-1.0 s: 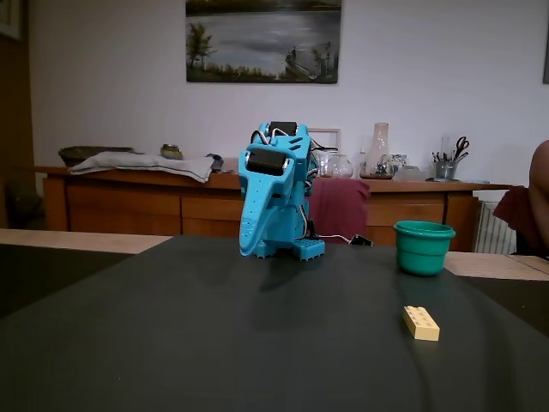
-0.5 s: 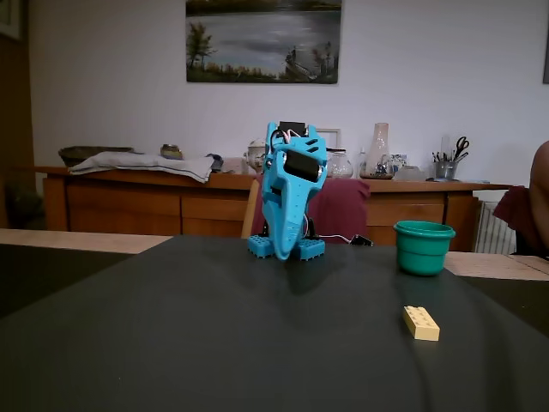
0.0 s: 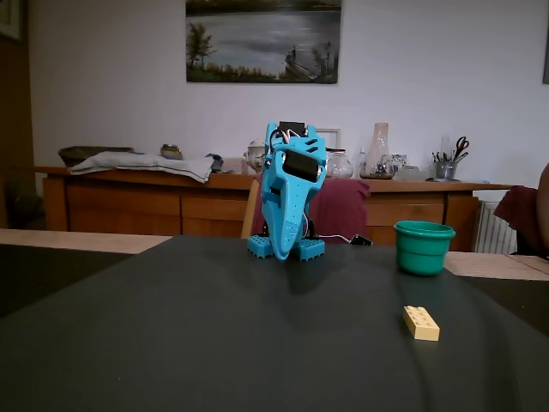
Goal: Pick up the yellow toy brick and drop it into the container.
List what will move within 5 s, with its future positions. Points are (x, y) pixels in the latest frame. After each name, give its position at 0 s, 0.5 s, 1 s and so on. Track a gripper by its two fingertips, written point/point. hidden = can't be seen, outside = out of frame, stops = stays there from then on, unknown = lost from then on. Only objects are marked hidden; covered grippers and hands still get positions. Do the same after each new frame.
yellow toy brick: (421, 323) (421, 323) (421, 323) (421, 323) (421, 323) (421, 323) (421, 323) (412, 318) (458, 237) (475, 203) (449, 211)
gripper: (287, 255)/(287, 255) (289, 254)/(289, 254) (352, 223)/(352, 223) (388, 274)/(388, 274) (409, 283)/(416, 281) (405, 310)/(437, 306) (407, 327)/(436, 326) (403, 324)/(414, 324) (466, 203)/(475, 201) (463, 207)/(467, 206) (439, 212)/(443, 211)

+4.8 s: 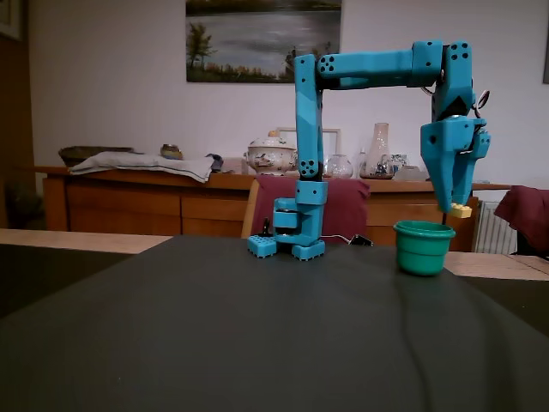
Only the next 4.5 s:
yellow toy brick: (458, 210) (436, 213) hidden hidden hidden hidden hidden hidden hidden hidden
gripper: (449, 212)/(453, 211) (429, 211)/(433, 211) (416, 220)/(424, 220) (424, 211)/(425, 211) (453, 19)/(453, 19) (293, 26)/(293, 26) (251, 166)/(251, 166) (244, 241)/(244, 241) (272, 255)/(272, 255) (289, 256)/(289, 256)

